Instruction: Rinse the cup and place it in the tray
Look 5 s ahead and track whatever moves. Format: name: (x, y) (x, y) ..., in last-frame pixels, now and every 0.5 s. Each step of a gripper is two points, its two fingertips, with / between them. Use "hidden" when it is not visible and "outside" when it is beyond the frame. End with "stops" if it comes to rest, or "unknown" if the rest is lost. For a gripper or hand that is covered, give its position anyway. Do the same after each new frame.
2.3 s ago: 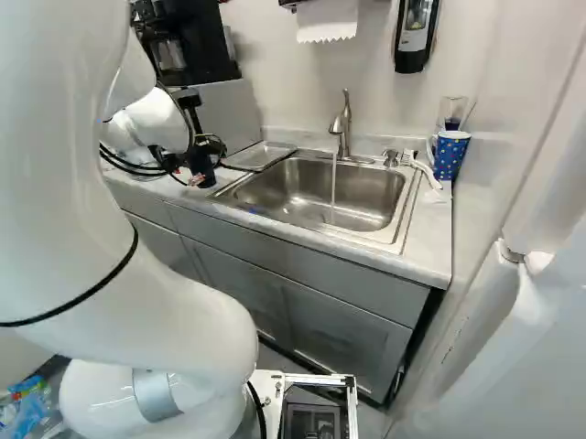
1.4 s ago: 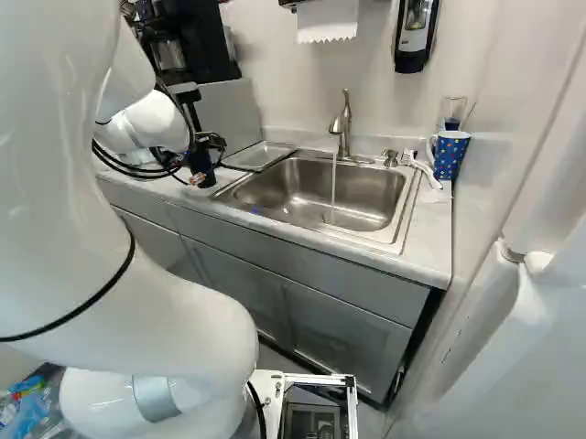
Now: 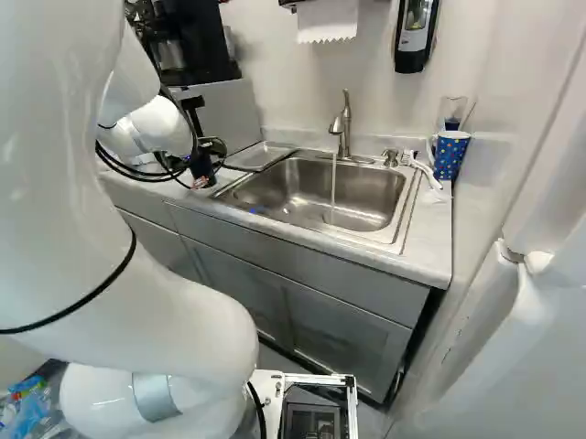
black cup: (201, 166) (207, 162) (212, 157) (218, 152) (233, 144) (248, 136) (264, 133) (279, 134) (290, 135) (296, 135) (296, 137)
black robot gripper: (192, 156)/(213, 161) (198, 152)/(219, 156) (203, 147)/(224, 151) (209, 143)/(230, 146) (224, 135)/(245, 139) (239, 128)/(260, 131) (254, 126)/(276, 129) (269, 127)/(291, 129) (279, 128)/(302, 130) (285, 128)/(308, 131) (285, 130)/(308, 133)

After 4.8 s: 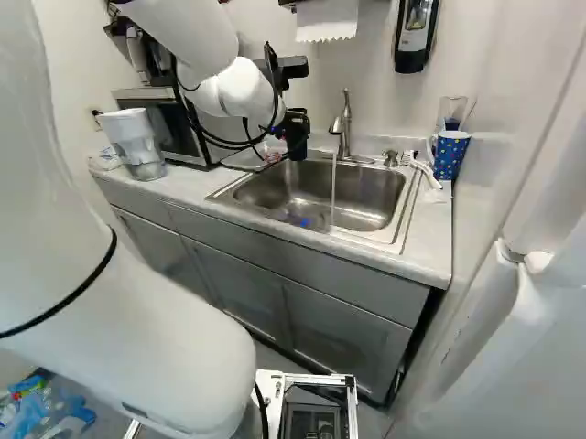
black cup: (296, 135) (297, 140) (301, 152) (305, 158) (307, 160) (308, 165) (309, 164) (309, 163) (312, 164) (315, 165) (318, 166)
black robot gripper: (285, 128)/(308, 131) (286, 133)/(309, 135) (290, 144)/(313, 147) (294, 151)/(316, 154) (296, 153)/(319, 155) (297, 157)/(320, 160) (298, 158)/(320, 161) (299, 158)/(321, 161) (301, 159)/(324, 162) (304, 160)/(327, 163) (307, 161)/(330, 164)

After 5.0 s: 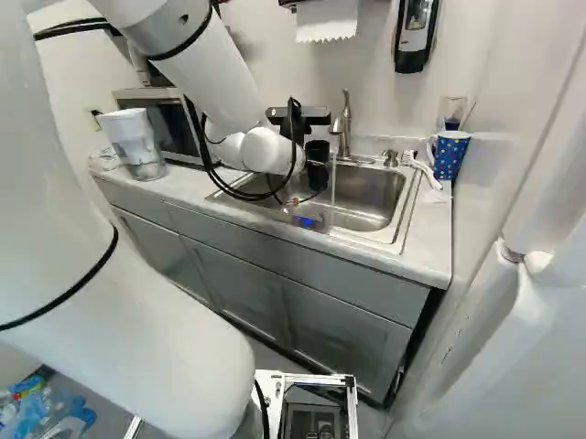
black cup: (318, 166) (327, 167) stops
black robot gripper: (307, 161)/(330, 164) (316, 163)/(339, 166) stops

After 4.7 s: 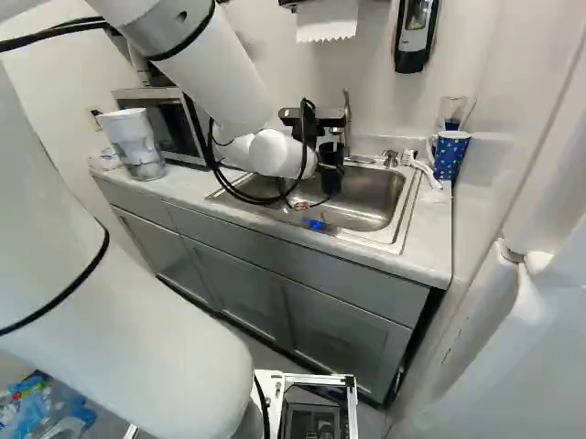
black cup: (331, 168) (331, 168) (331, 168) (331, 168) (331, 168) (324, 168) (313, 167) (306, 157) (300, 148) (297, 143) (296, 138)
black robot gripper: (320, 164)/(342, 166) (320, 164)/(342, 166) (320, 164)/(342, 166) (320, 164)/(342, 166) (320, 164)/(342, 166) (313, 163)/(336, 167) (303, 163)/(325, 167) (296, 153)/(318, 157) (290, 144)/(311, 148) (286, 139)/(309, 143) (286, 134)/(308, 138)

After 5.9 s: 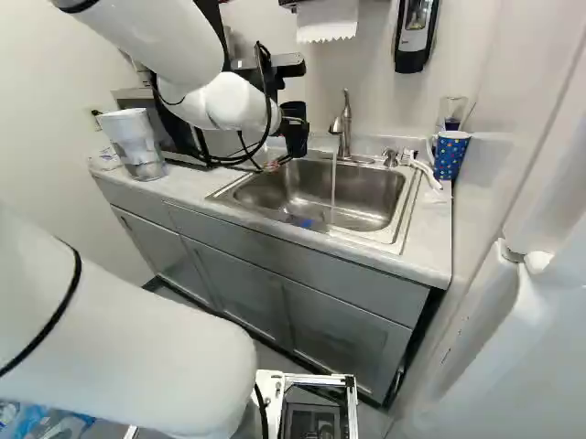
black robot gripper: (285, 124)/(308, 129) (286, 124)/(307, 131) (287, 123)/(307, 133) (289, 121)/(306, 135) (293, 119)/(305, 136) (297, 116)/(303, 137) (301, 114)/(300, 138) (304, 115)/(298, 138) (307, 116)/(295, 137) (310, 118)/(293, 135) (311, 120)/(291, 134)

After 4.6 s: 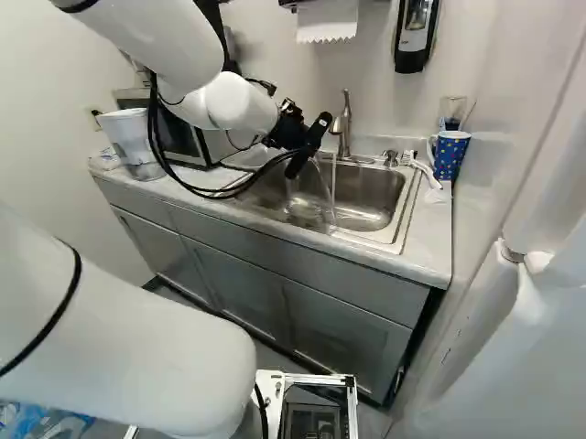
black robot gripper: (310, 119)/(292, 134) (311, 120)/(291, 134) (310, 118)/(292, 135) (308, 116)/(295, 136) (304, 115)/(298, 138) (301, 114)/(300, 138) (298, 116)/(303, 138) (294, 118)/(305, 137) (290, 120)/(306, 136) (286, 123)/(307, 133) (285, 124)/(308, 130)

